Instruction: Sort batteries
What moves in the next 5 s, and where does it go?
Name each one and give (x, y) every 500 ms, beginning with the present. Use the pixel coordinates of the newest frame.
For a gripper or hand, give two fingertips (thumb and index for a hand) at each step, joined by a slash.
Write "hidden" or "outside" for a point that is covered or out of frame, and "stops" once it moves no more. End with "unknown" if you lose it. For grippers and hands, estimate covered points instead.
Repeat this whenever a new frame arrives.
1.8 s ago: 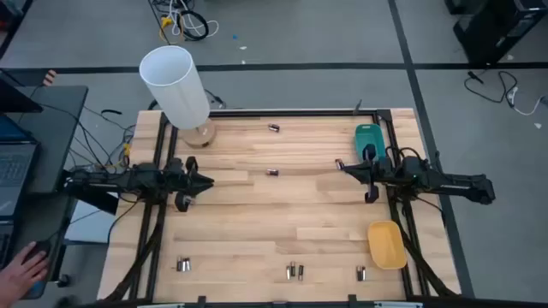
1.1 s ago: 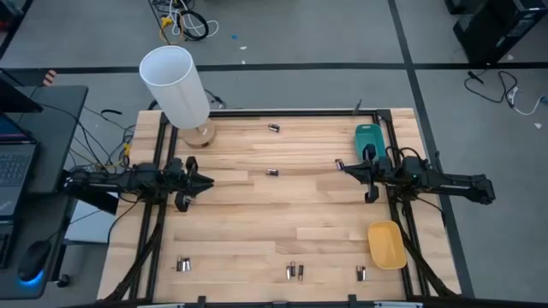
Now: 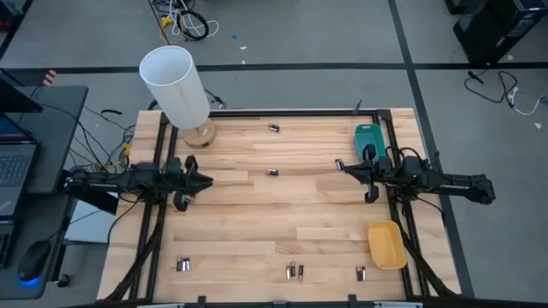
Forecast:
hand on the left: outside outside outside outside outside outside (247, 297)/(254, 281) (244, 290)/(252, 275) (242, 286)/(250, 272) stops
robot's left gripper: (214, 180)/(213, 184) (205, 166)/(203, 168) (204, 150)/(204, 152) (233, 159)/(235, 163) (256, 145)/(261, 155) (273, 130)/(275, 140) (277, 122)/(278, 131) (273, 119)/(273, 128) (268, 118)/(269, 126) (271, 121)/(270, 128) (272, 120)/(271, 127)
robot's right gripper: (342, 169)/(342, 169) (343, 169)/(343, 169) (355, 152)/(355, 152) (347, 151)/(347, 151) (345, 149)/(345, 149) (319, 161)/(319, 161) (313, 170)/(313, 170) (310, 172)/(310, 172) (311, 166)/(311, 166) stops

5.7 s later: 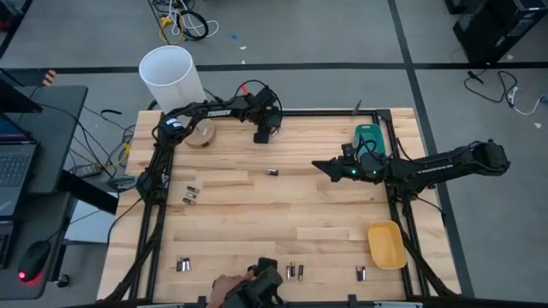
hand on the left: (243, 282)/(253, 269) (246, 289)/(256, 277) (249, 295)/(258, 284) (252, 301)/(261, 290) (258, 305)/(263, 296) outside outside outside outside outside outside
robot's left gripper: (273, 123)/(272, 130) (272, 127)/(272, 129) (275, 126)/(275, 128) (279, 128)/(280, 130) (283, 123)/(284, 125) (292, 140)/(292, 142) (309, 154)/(309, 157) (305, 151)/(305, 151) (277, 138)/(277, 139) (267, 149)/(267, 150) (267, 151)/(267, 151)
robot's right gripper: (312, 162)/(312, 162) (312, 162)/(312, 162) (312, 156)/(312, 156) (313, 151)/(313, 151) (315, 148)/(315, 148) (318, 151)/(321, 151) (312, 153)/(318, 153) (311, 152)/(316, 152) (297, 152)/(305, 148) (279, 151)/(285, 145) (285, 148)/(292, 142)

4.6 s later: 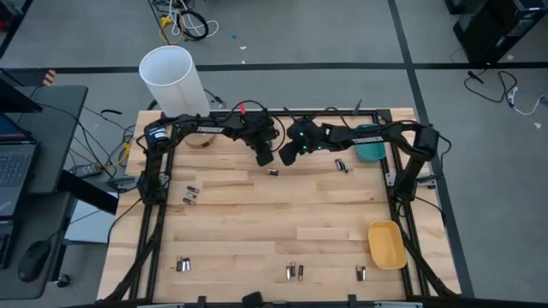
robot's left gripper: (269, 150)/(269, 150) (265, 150)/(266, 151) (271, 136)/(271, 136) (275, 127)/(276, 127) (278, 115)/(279, 115) (279, 116)/(279, 116) (278, 119)/(278, 119) (278, 119)/(278, 119) (277, 120)/(277, 121) (276, 115)/(276, 116) (276, 115)/(276, 116)
robot's right gripper: (280, 151)/(287, 146) (284, 149)/(291, 142) (285, 146)/(293, 141) (296, 147)/(300, 145) (304, 151)/(305, 150) (334, 140)/(336, 139) (365, 141)/(367, 140) (367, 148)/(372, 147) (351, 146)/(356, 145) (337, 158)/(341, 157) (339, 163)/(342, 162)

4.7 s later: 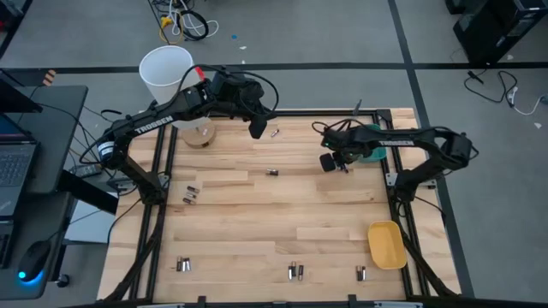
small silver battery: (337, 164) (337, 164) hidden (320, 172) (313, 176) hidden hidden hidden hidden hidden (311, 177)
robot's left gripper: (276, 115)/(276, 116) (276, 115)/(276, 116) (276, 115)/(276, 116) (276, 114)/(276, 114) (276, 114)/(276, 114) (275, 114)/(276, 115) (275, 111)/(275, 111) (275, 111)/(275, 112) (274, 112)/(274, 113) (273, 115)/(273, 115) (264, 126)/(264, 126)
robot's right gripper: (339, 162)/(342, 161) (339, 163)/(342, 161) (339, 166)/(341, 165) (338, 158)/(339, 157) (360, 145)/(362, 145) (361, 142)/(368, 142) (299, 159)/(302, 158) (289, 185)/(291, 184) (298, 177)/(300, 176) (275, 167)/(276, 165) (271, 179)/(272, 172)

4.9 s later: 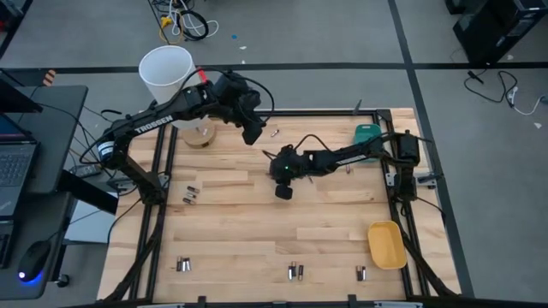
small silver battery: (310, 178) (317, 175) (324, 171) (331, 168) (338, 164) (344, 162) stops
small silver battery: (271, 174) hidden hidden hidden hidden (280, 163) stops
robot's right gripper: (271, 178)/(272, 172) (272, 177)/(273, 171) (275, 177)/(275, 171) (278, 177)/(278, 176) (284, 164)/(284, 162) (304, 146)/(305, 145) (321, 136)/(322, 134) (341, 139)/(343, 138) (350, 140)/(351, 139) (358, 142)/(360, 141) (362, 144)/(363, 143)

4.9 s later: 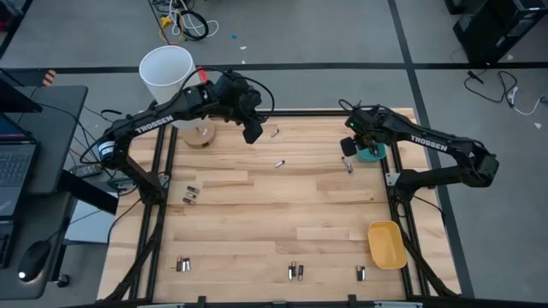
robot's left gripper: (265, 120)/(265, 120) (265, 119)/(265, 119) (264, 118)/(264, 119) (264, 119)/(264, 119) (262, 121)/(262, 121) (261, 118)/(261, 118) (261, 118)/(261, 118) (265, 128)/(265, 128) (267, 151)/(267, 152) (270, 165)/(270, 165) (287, 215)/(287, 216)
robot's right gripper: (359, 143)/(361, 142) (367, 145)/(369, 145) (372, 145)/(373, 144) (372, 145)/(374, 144) (374, 148)/(376, 147) (371, 146)/(375, 145) (367, 148)/(374, 146) (328, 147)/(333, 145) (319, 175)/(324, 172) (319, 209)/(324, 206) (323, 241)/(326, 236)

